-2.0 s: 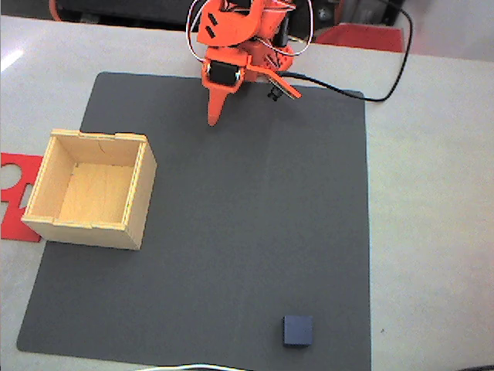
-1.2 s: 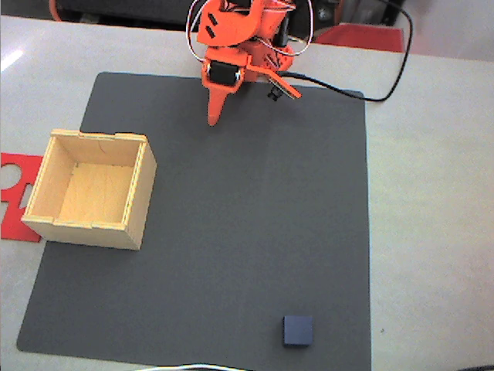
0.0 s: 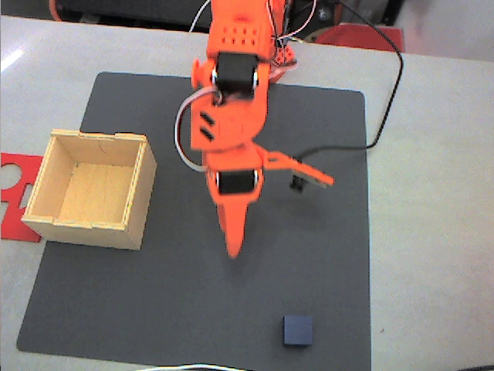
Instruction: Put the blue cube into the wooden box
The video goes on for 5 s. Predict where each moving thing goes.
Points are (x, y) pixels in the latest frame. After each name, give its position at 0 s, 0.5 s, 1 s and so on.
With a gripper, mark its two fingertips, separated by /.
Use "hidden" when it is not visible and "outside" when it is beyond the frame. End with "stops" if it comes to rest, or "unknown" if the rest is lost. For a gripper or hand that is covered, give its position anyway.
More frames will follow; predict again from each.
blue cube: (298, 331) (298, 331) (298, 331) (298, 331) (298, 331) (299, 336) (300, 344) stops
gripper: (226, 235)/(231, 254) (263, 293)/(281, 330) (276, 306)/(296, 346) (276, 309)/(292, 347) (276, 309)/(278, 316) (275, 300)/(287, 337) (291, 319)/(309, 359) (270, 278)/(282, 320) (247, 275)/(252, 320) (276, 348)/outside (281, 367)/outside

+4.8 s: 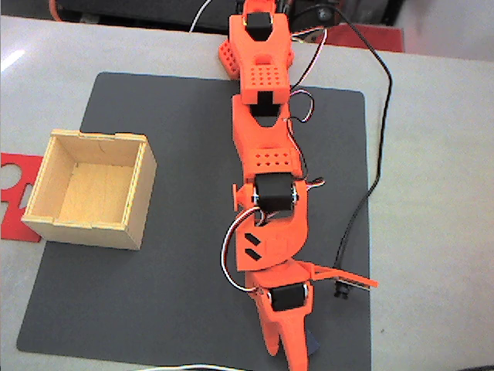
blue cube: (300, 344) (300, 344) (300, 344) (302, 347) (302, 347) (302, 347) (294, 340) (285, 328) (283, 323) (283, 323) (274, 303)
gripper: (275, 360)/outside (308, 357)/outside (310, 338)/outside (264, 266)/(279, 301) (275, 335)/(296, 366) (312, 351)/outside (299, 343)/outside (270, 283)/(282, 317) (271, 287)/(288, 322) (276, 336)/(304, 368) (270, 295)/(291, 329)

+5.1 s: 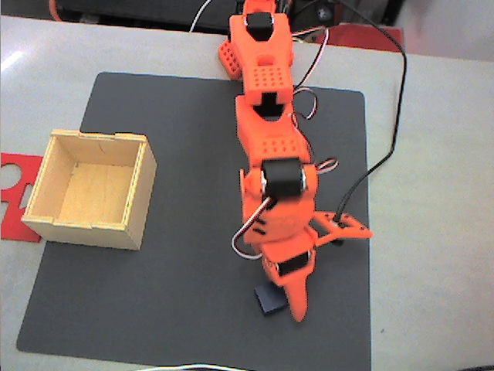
blue cube: (272, 298) (272, 298) (272, 298) (278, 288) (275, 249) (166, 159) (94, 113) (75, 132) (56, 151) (69, 167) (81, 183)
gripper: (273, 284)/(292, 319) (265, 268)/(279, 305) (254, 285)/(266, 321) (264, 285)/(271, 301) (299, 251)/(311, 264) (154, 156)/(147, 168) (89, 102)/(77, 112) (58, 121)/(47, 130) (56, 145)/(44, 156) (73, 169)/(63, 181) (88, 183)/(78, 198)

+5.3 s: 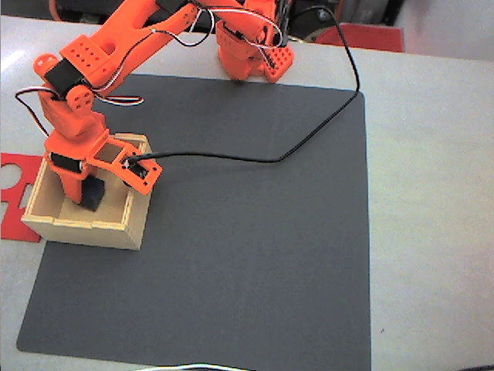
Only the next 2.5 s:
gripper: (88, 183)/(78, 199) (82, 182)/(71, 199) (59, 92)/(59, 92) outside outside (230, 104)/(230, 104)

